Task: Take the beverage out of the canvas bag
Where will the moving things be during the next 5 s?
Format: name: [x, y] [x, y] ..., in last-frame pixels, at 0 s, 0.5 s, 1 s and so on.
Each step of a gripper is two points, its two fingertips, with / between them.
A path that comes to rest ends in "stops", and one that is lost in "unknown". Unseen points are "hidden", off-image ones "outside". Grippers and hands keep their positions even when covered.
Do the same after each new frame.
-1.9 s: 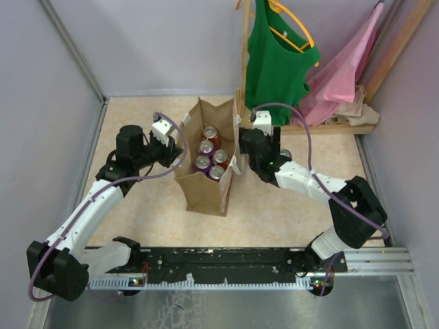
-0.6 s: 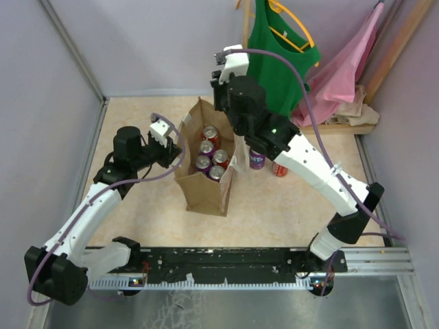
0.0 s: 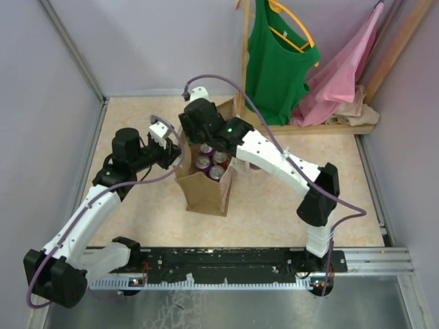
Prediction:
robot's left gripper: [180, 148]/[183, 150] [180, 148]/[183, 151] [181, 149]/[184, 151] [180, 148]/[183, 151] [181, 152]/[184, 154] [181, 156]/[184, 158] stops
robot's right gripper: [191, 133]/[208, 127] [203, 133]/[221, 129] [198, 140]/[217, 135] [197, 139]/[217, 134] [200, 139]/[222, 134] [193, 129]/[216, 125] [196, 137]/[218, 132] stops

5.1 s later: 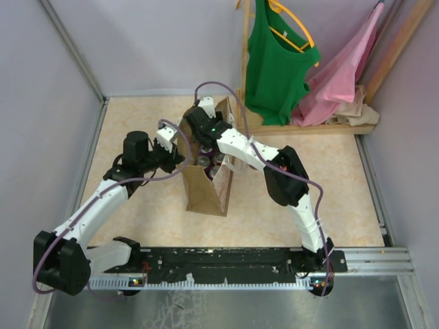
red cola can: hidden hidden [202, 132] [201, 127] [200, 119] hidden hidden hidden hidden hidden hidden
robot's right gripper: [202, 135]/[217, 133] [204, 134]/[214, 131] [202, 128]/[213, 125] [194, 115]/[206, 111] [192, 101]/[205, 97] [209, 87]/[224, 83] [266, 74]/[283, 75] [309, 130]/[323, 134] [311, 158]/[323, 163] [311, 154]/[322, 160] [307, 153]/[318, 158]

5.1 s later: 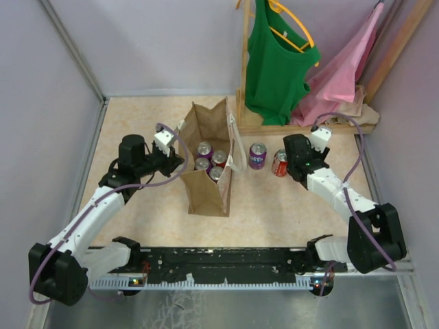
robot's left gripper: [183, 159]/[184, 160] [183, 159]/[185, 160] [184, 159]/[184, 159] [181, 158]/[183, 160] [173, 147]/[190, 162] [170, 146]/[189, 156] [179, 152]/[179, 152] [179, 153]/[179, 153] [179, 154]/[179, 154] [180, 159]/[180, 159] [182, 163]/[182, 163]
robot's right gripper: [307, 155]/[318, 160] [303, 143]/[323, 154] [273, 90]/[284, 93] [206, 120]/[214, 118] [204, 147]/[211, 143] [209, 146]/[216, 143] [211, 136]/[217, 133] [212, 134]/[213, 134] [210, 133]/[216, 131] [206, 144]/[218, 139] [209, 150]/[228, 143]

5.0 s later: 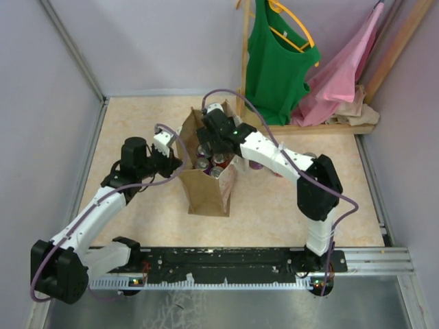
brown canvas bag: [208, 159] [208, 160] [207, 161] [207, 162] [207, 162] [203, 163] [199, 165] stops
red cola can: [219, 162] [219, 162] [219, 163] [219, 163] [219, 163] [219, 165] [215, 167] [214, 169] [213, 170] [213, 170] hidden
purple soda can: [204, 153] [204, 153] [207, 153] [207, 154] [207, 154] [207, 155] [198, 161] stops
purple soda can: [203, 169] [203, 169] [204, 169] [204, 169] [204, 169] [202, 170] [194, 176] stops
purple soda can: [216, 178] hidden hidden hidden hidden [213, 179] [209, 184] stops
robot's left gripper: [182, 163]/[182, 163] [177, 160]/[177, 160] [178, 160]/[178, 160] [179, 159]/[179, 159] [180, 157]/[180, 157] [176, 151]/[176, 151] [174, 160]/[175, 161] [169, 150]/[183, 166] [169, 155]/[183, 171] [166, 140]/[181, 157] [163, 119]/[180, 136]
robot's right gripper: [209, 150]/[228, 142] [198, 126]/[219, 121] [211, 155]/[232, 145] [206, 144]/[227, 134] [201, 127]/[223, 116] [194, 153]/[213, 137] [205, 163]/[226, 147] [199, 166]/[219, 149] [211, 193]/[226, 174] [201, 176]/[219, 156] [199, 171]/[204, 166]

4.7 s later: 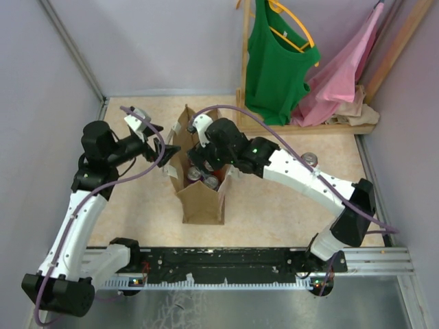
robot's left gripper: [163, 128]/[180, 146] [165, 117]/[181, 134] [166, 122]/[182, 140] [155, 125]/[176, 138] [145, 136]/[166, 144] [144, 125]/[165, 134] [148, 130]/[168, 138] [146, 130]/[166, 140] [146, 135]/[166, 146] stops
robot's right gripper: [197, 167]/[214, 150] [198, 173]/[201, 169] [198, 176]/[214, 160] [193, 157]/[213, 142] [181, 144]/[203, 133] [195, 161]/[216, 149] [191, 158]/[211, 147] [183, 145]/[204, 135] [182, 165]/[204, 154] [187, 168]/[210, 159] [185, 167]/[207, 157]

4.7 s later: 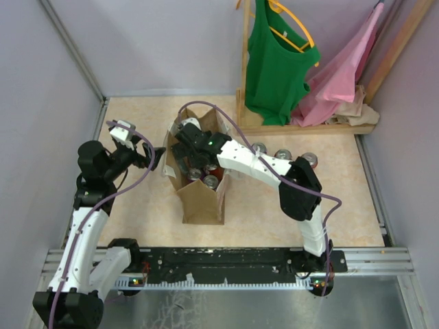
purple soda can: [195, 178] [195, 178] [195, 178] [195, 178] [188, 185] [189, 184] [189, 183] [189, 183] [189, 183] [189, 183] [193, 188]
robot's left gripper: [143, 136]/[164, 147] [143, 137]/[165, 147] [144, 137]/[165, 148] [144, 137]/[165, 148] [144, 137]/[165, 147] [144, 137]/[165, 147] [145, 138]/[166, 148] [146, 138]/[166, 148] [147, 140]/[167, 150] [148, 140]/[168, 150] [149, 145]/[168, 155]
robot's right gripper: [185, 168]/[208, 158] [187, 169]/[209, 158] [187, 169]/[209, 158] [186, 170]/[208, 159] [191, 172]/[191, 172] [189, 156]/[190, 155] [186, 171]/[207, 155] [179, 188]/[199, 172] [184, 196]/[203, 180] [182, 197]/[201, 181] [182, 200]/[200, 184]

